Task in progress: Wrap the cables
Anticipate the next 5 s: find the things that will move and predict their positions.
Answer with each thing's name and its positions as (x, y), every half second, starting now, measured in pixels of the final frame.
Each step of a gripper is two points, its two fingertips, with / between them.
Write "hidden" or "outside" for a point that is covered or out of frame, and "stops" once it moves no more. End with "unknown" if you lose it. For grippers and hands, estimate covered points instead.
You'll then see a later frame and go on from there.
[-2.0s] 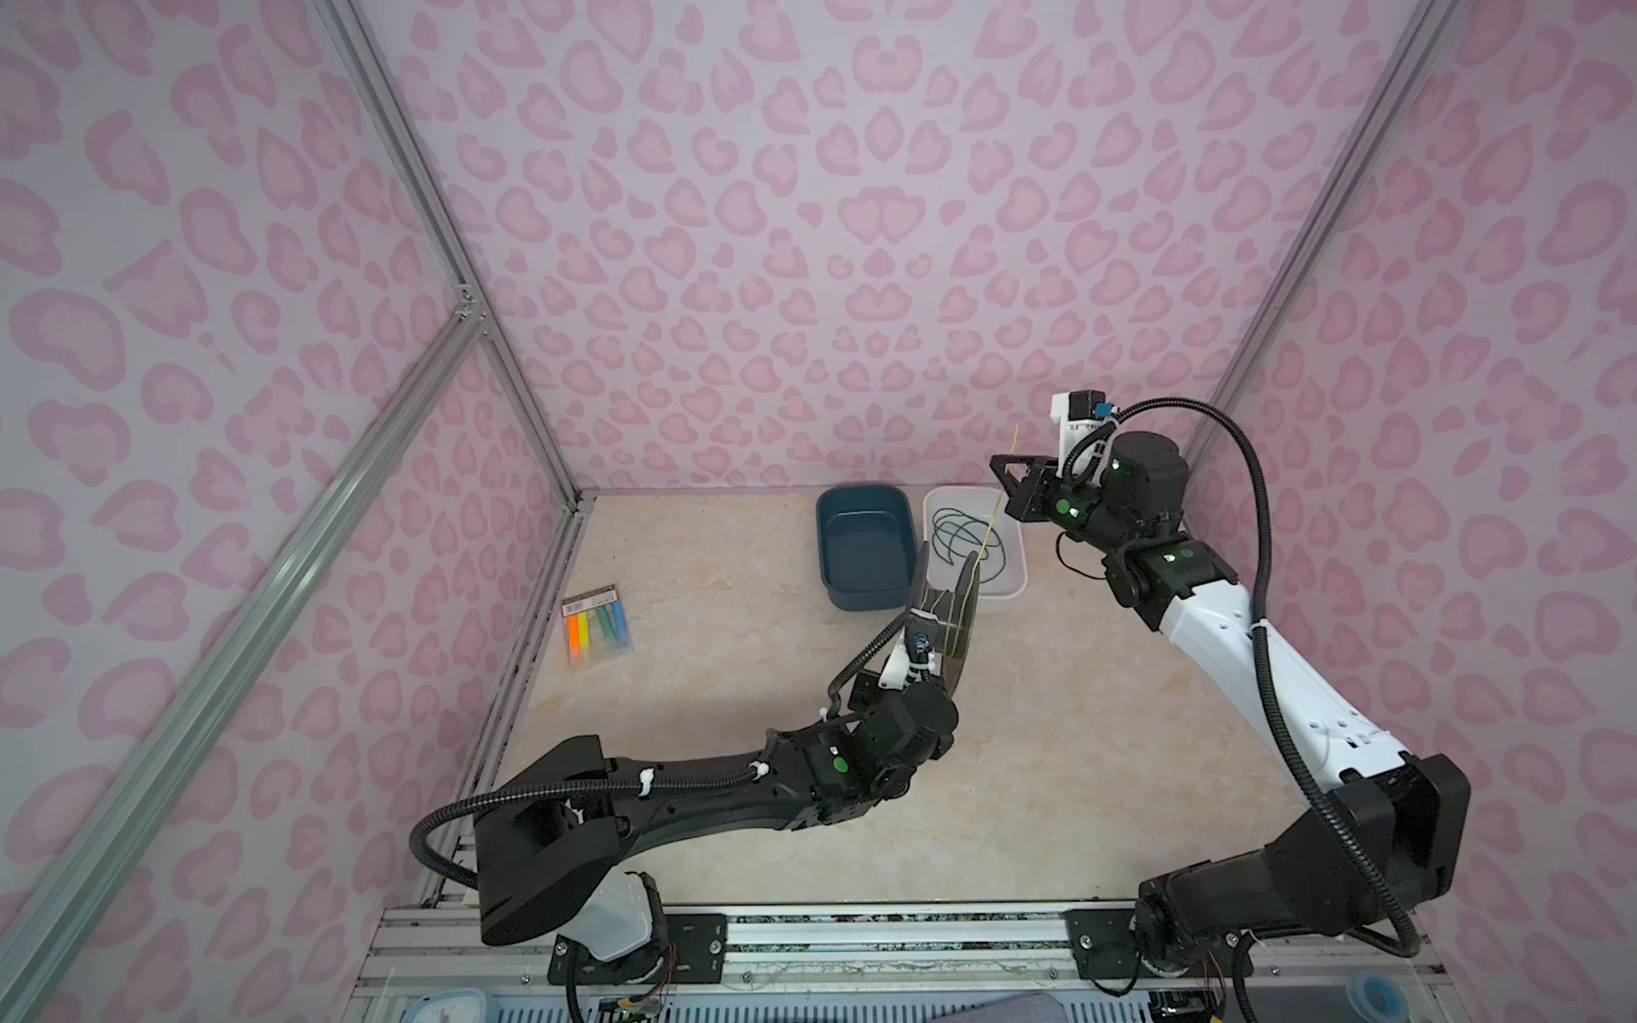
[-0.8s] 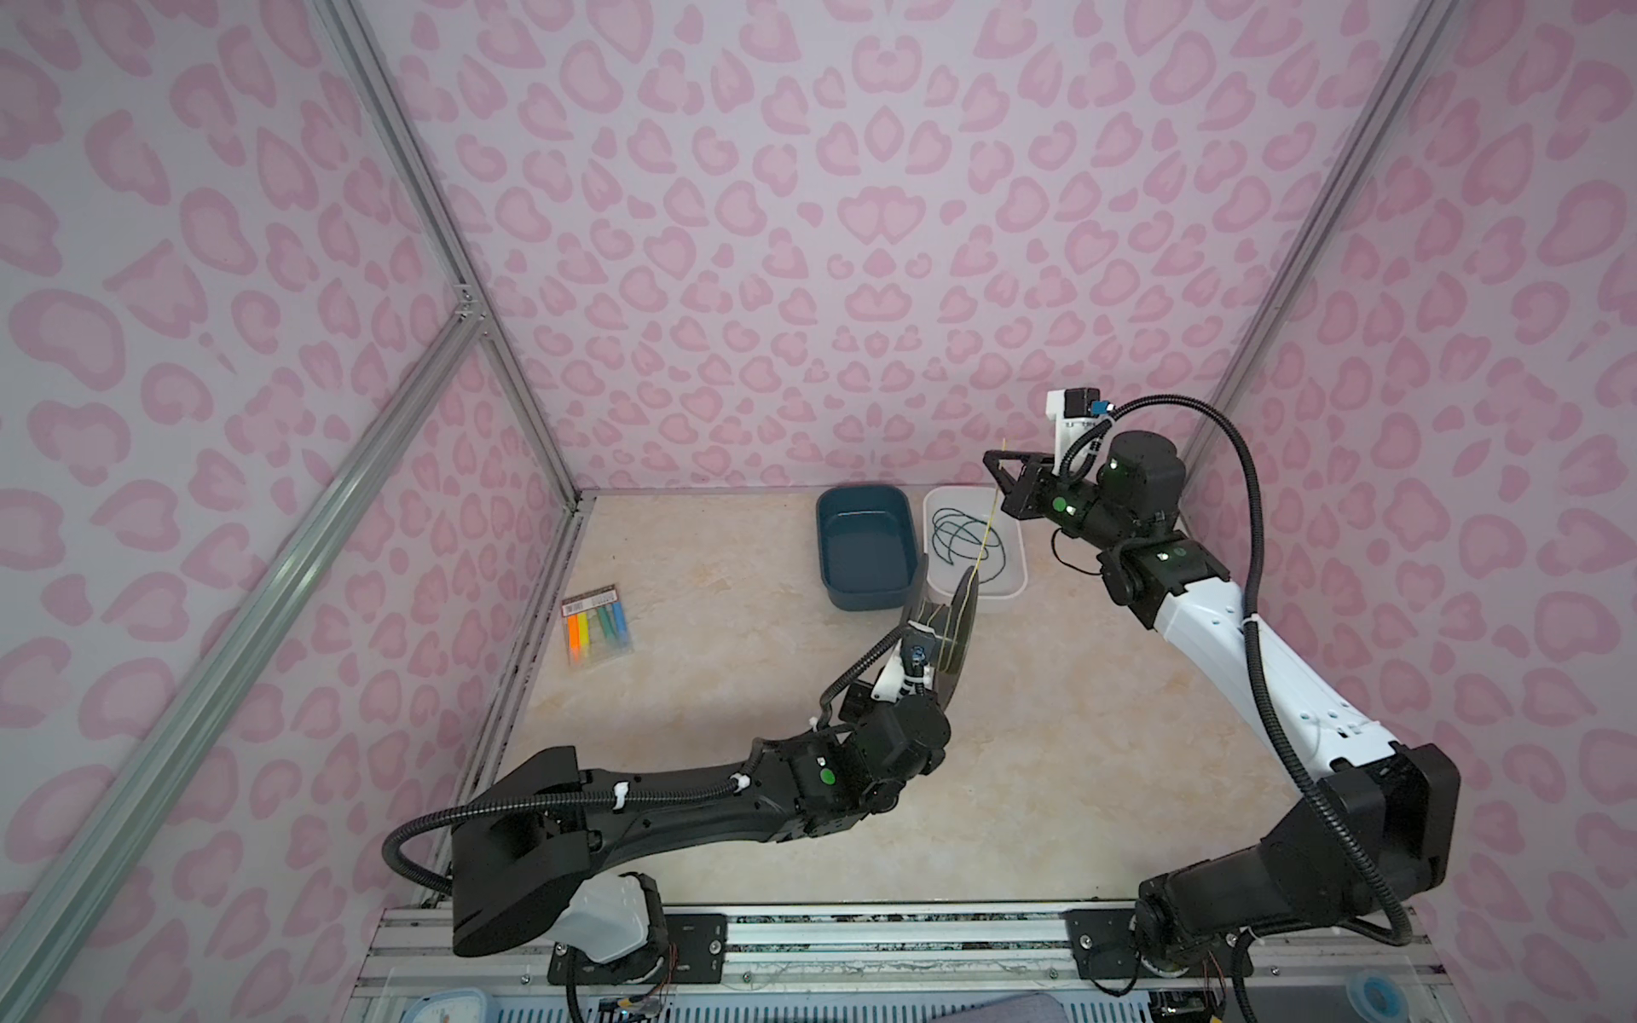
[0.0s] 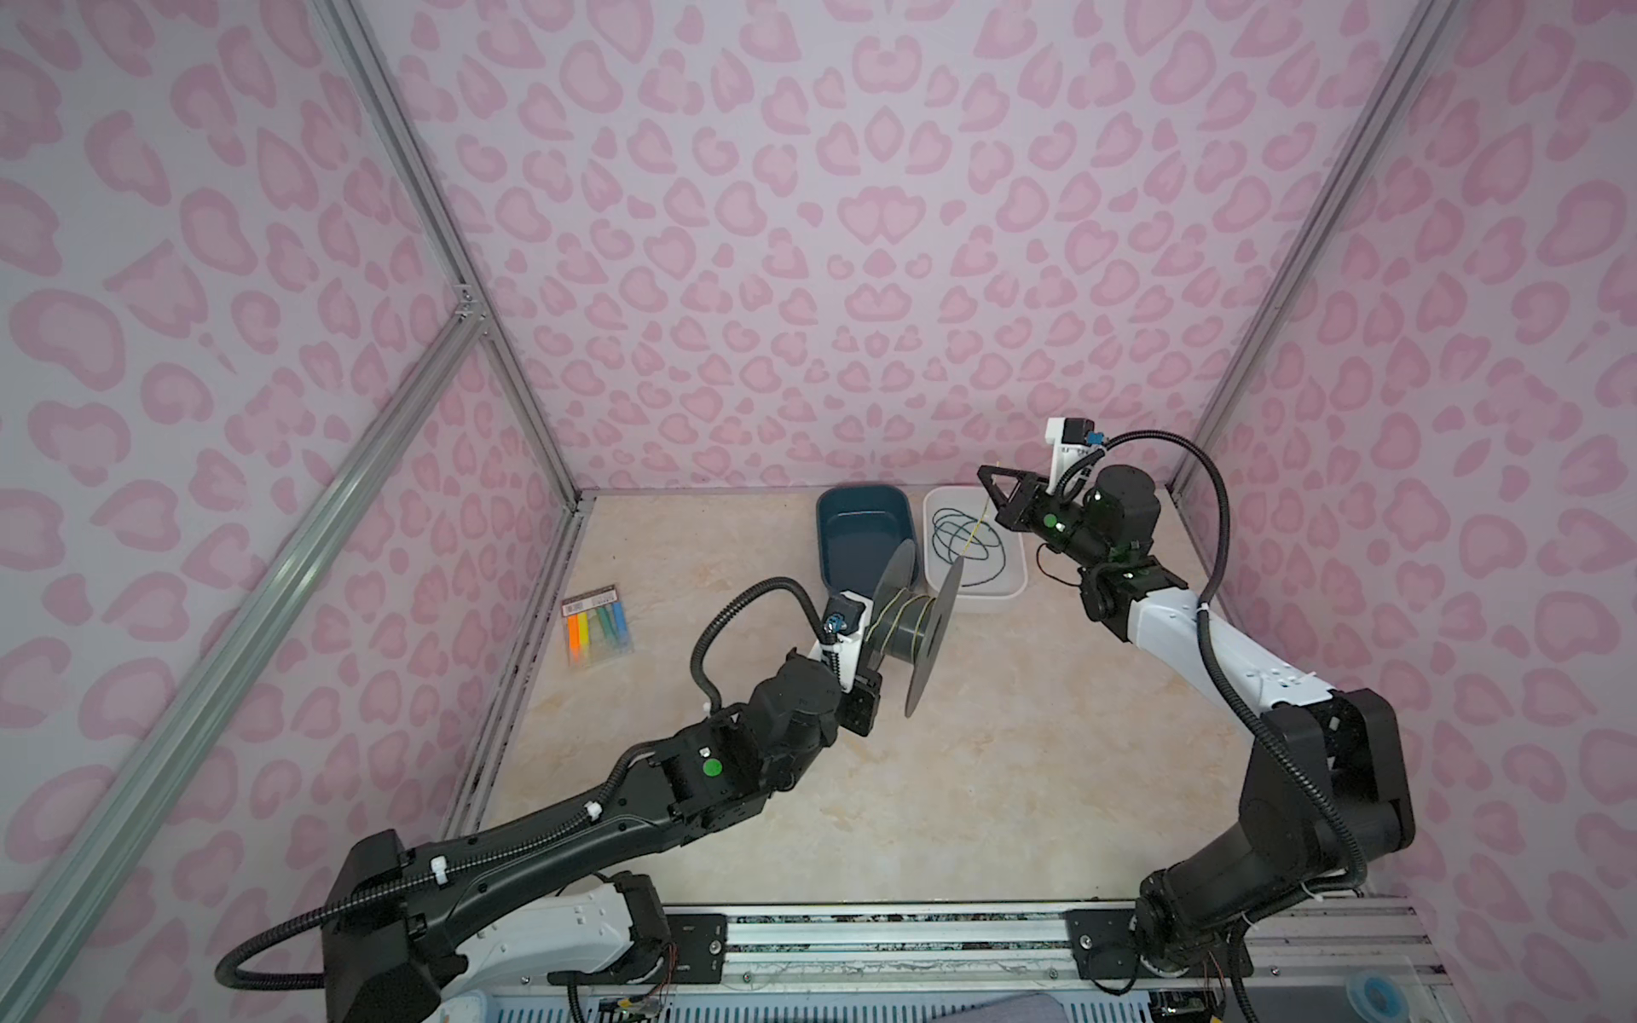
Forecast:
dark grey spool: (913, 621) (888, 603) (885, 552) (893, 526) (899, 524) (893, 524) (917, 546) (900, 570) (888, 606) (891, 647) (899, 679)
thin yellow cable: (923, 601) (892, 588) hidden hidden hidden hidden (905, 537) (895, 558) (885, 599) hidden hidden
robot's left gripper: (871, 642)/(875, 644) (840, 611)/(843, 612) (833, 553)/(835, 552) (848, 520)/(850, 518) (851, 517)/(853, 515) (843, 522)/(845, 521) (871, 539)/(873, 538) (855, 553)/(858, 552) (850, 570)/(852, 570) (895, 630)/(897, 633) (938, 670)/(939, 672)
robot's right gripper: (985, 468)/(986, 468) (992, 500)/(993, 500) (994, 545)/(995, 546) (970, 562)/(971, 562) (934, 568)/(936, 568) (910, 576)/(912, 575) (851, 616)/(853, 614) (903, 582)/(913, 576) (1050, 573)/(1073, 577) (1049, 611)/(1074, 620) (1074, 616)/(1099, 629)

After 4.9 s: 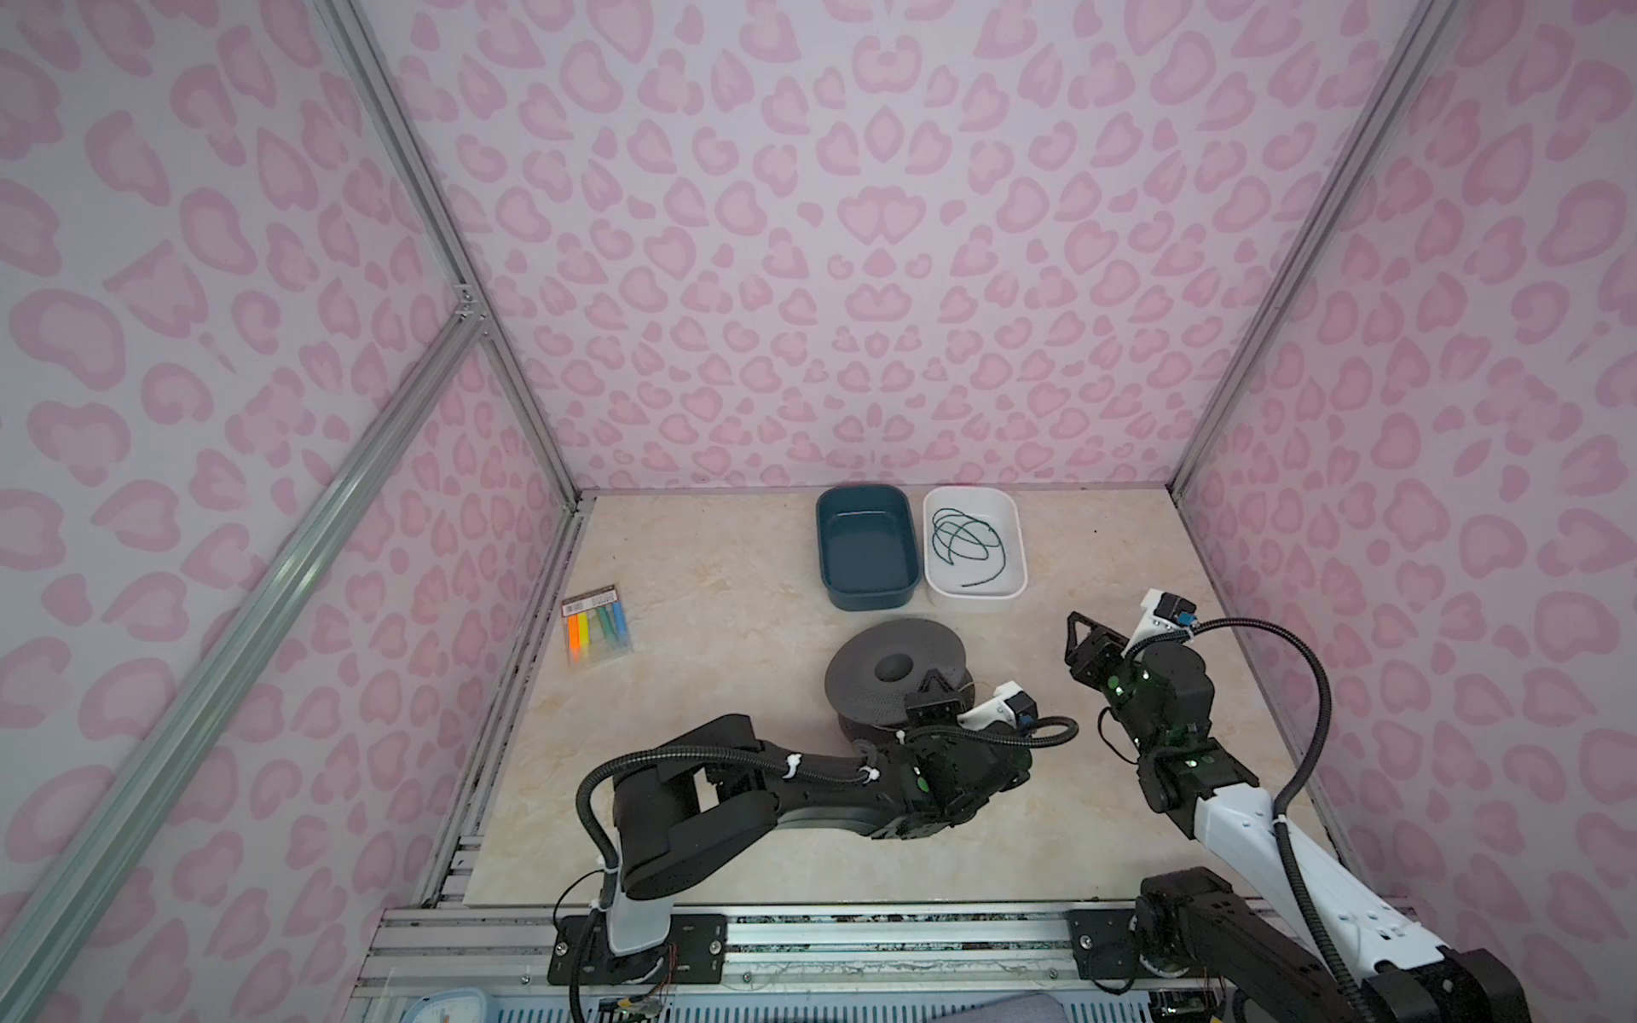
robot's left gripper: (934, 669)/(934, 672) (942, 681)/(945, 691) (947, 682)/(967, 745) (934, 664)/(970, 740) (849, 605)/(911, 659) (760, 577)/(827, 614) (685, 607)/(757, 622) (610, 647)/(677, 638) (629, 634)/(690, 628) stops
robot's right gripper: (1072, 616)/(1098, 630) (1072, 615)/(1098, 629) (1078, 613)/(1105, 628) (1076, 613)/(1104, 629) (966, 588)/(1023, 584) (953, 594)/(1017, 576) (984, 618)/(1050, 595) (991, 606)/(1058, 586) (1007, 608)/(1072, 594) (1017, 605)/(1082, 595) (1051, 630)/(1118, 618)

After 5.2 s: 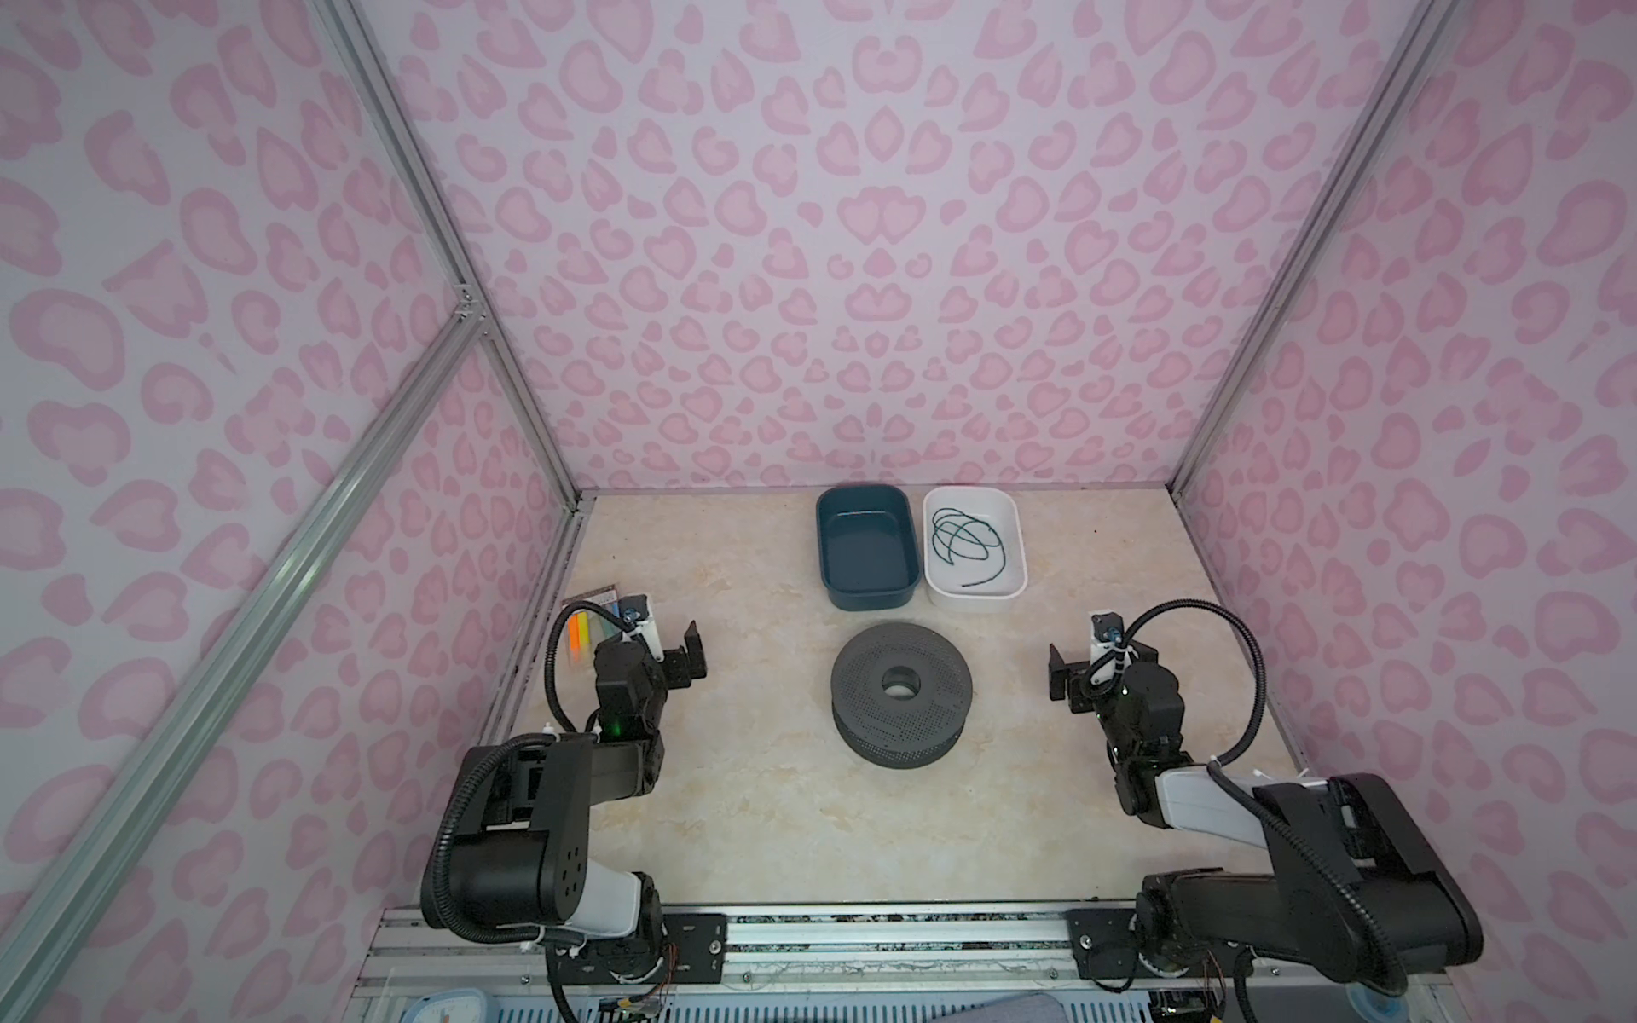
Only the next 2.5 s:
robot's right gripper: (1053, 649)/(1118, 640) (1063, 631)/(1130, 630) (1071, 619)/(1137, 622) stops

